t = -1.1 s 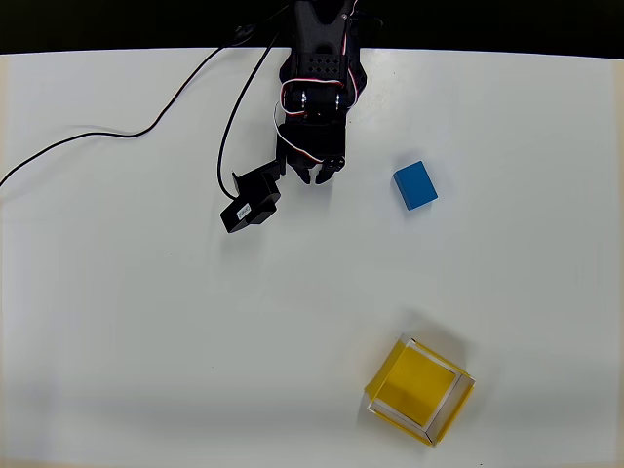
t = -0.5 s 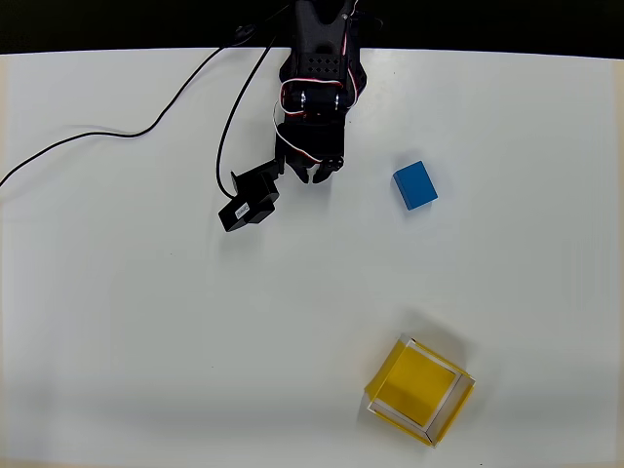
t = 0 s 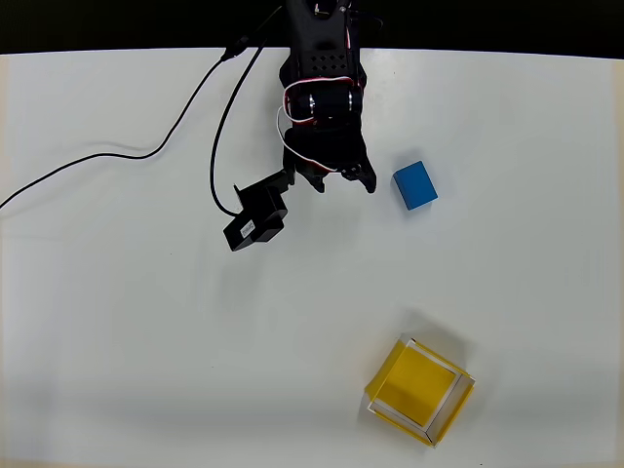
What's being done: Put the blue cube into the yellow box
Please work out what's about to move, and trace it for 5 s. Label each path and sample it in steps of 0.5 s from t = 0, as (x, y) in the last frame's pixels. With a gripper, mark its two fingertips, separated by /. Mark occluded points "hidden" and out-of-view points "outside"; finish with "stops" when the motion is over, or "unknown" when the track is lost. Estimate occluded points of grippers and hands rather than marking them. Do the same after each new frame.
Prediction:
blue cube: (415, 185) (415, 185) (415, 185) (415, 185) (415, 185) (412, 188) (408, 229) (405, 321) (404, 384) (416, 404) (409, 389)
black robot gripper: (322, 192)/(371, 192) (371, 205)/(435, 193) (398, 199)/(466, 180) (398, 193)/(467, 175) (394, 190)/(450, 174) (394, 193)/(430, 179) (391, 233)/(425, 219) (386, 326)/(420, 310) (387, 391)/(420, 374) (398, 412)/(433, 394) (398, 417)/(439, 397)

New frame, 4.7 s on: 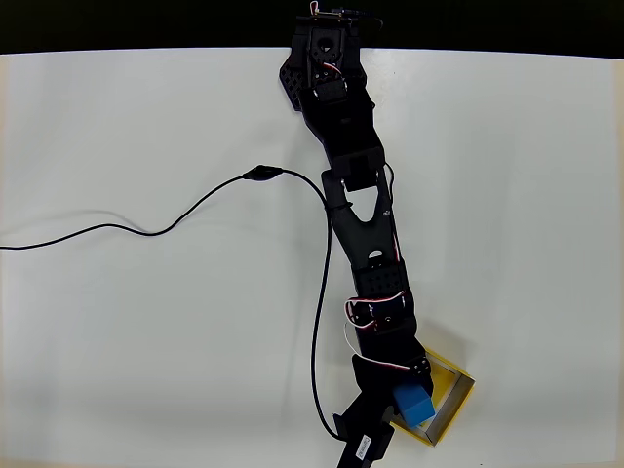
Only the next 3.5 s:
blue cube: (413, 404) (407, 379) stops
black robot gripper: (396, 412)/(430, 395) (399, 419)/(446, 399) (369, 410)/(393, 403) (275, 299)/(285, 298) (288, 254)/(297, 253) (299, 209)/(308, 208) (304, 182)/(313, 182) (304, 182)/(313, 182)

